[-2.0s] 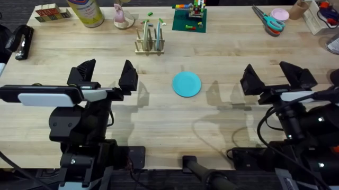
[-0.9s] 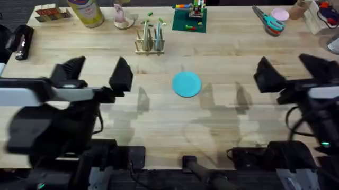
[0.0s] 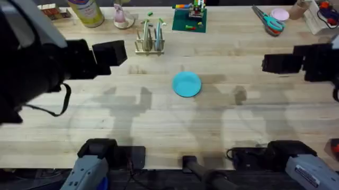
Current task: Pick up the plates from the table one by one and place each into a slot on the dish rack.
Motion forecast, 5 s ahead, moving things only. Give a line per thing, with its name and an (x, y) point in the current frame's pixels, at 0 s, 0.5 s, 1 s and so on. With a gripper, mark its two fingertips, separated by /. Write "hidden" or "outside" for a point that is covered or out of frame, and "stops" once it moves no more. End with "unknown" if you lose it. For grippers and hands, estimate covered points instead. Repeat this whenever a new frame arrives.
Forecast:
robot's left gripper: (78, 48)/(115, 46) (101, 53)/(131, 51) (131, 55)/(131, 55) (150, 49)/(150, 49) (164, 65)/(164, 65) (176, 75)/(176, 75) (177, 82)/(177, 82) (179, 84)/(179, 84) stops
robot's right gripper: (268, 63)/(303, 62) (263, 64)/(296, 63) (263, 64)/(296, 63) (263, 63)/(296, 63) (263, 63)/(296, 63) (263, 63)/(296, 63) (263, 63)/(296, 63) (263, 63)/(296, 63) (252, 63)/(280, 64) (225, 60)/(244, 61) (201, 67)/(216, 66)

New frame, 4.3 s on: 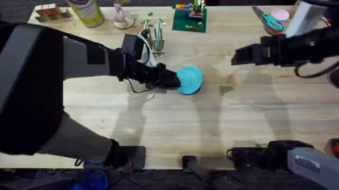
teal plate: (188, 80) (188, 80) (188, 80) (188, 80) (187, 80) (189, 79) (203, 71) (226, 58) (239, 45) (224, 32) (195, 15)
robot's left gripper: (179, 84)/(179, 84) (179, 84)/(179, 84) (179, 84)/(179, 84) (179, 84)/(179, 84) (179, 84)/(179, 84) (179, 84)/(179, 84) (173, 72)/(173, 72) (147, 73)/(156, 72) (126, 74)/(153, 70) (121, 74)/(148, 71) (115, 80)/(143, 79)
robot's right gripper: (234, 62)/(257, 63) (209, 63)/(225, 63) (195, 74)/(209, 73) (190, 77)/(200, 76) (195, 76)/(195, 76) (195, 76)/(195, 76) (209, 70)/(209, 70) (239, 50)/(239, 50) (253, 42)/(253, 42) (235, 28)/(235, 28) (200, 10)/(200, 10)

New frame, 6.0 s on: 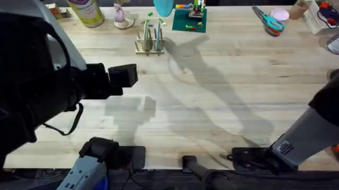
teal plate: (164, 0) (161, 0) (160, 2) (153, 4) (151, 7) (153, 9) (153, 20) (153, 28) (154, 33) (154, 36) (154, 37)
robot's right gripper: outside outside (162, 2)/(162, 2) outside outside outside (156, 12)/(156, 12) (155, 17)/(156, 17) (155, 21)/(155, 21) (157, 32)/(157, 32) (156, 32)/(157, 32)

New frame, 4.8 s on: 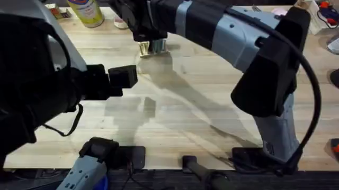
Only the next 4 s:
robot's right gripper: (157, 32)/(157, 32) (154, 32)/(158, 32) (151, 27)/(156, 26) (148, 8)/(154, 6) (141, 11)/outside (170, 26)/(199, 13) (179, 29)/(208, 18) (198, 37)/(227, 30) (214, 53)/(246, 44)

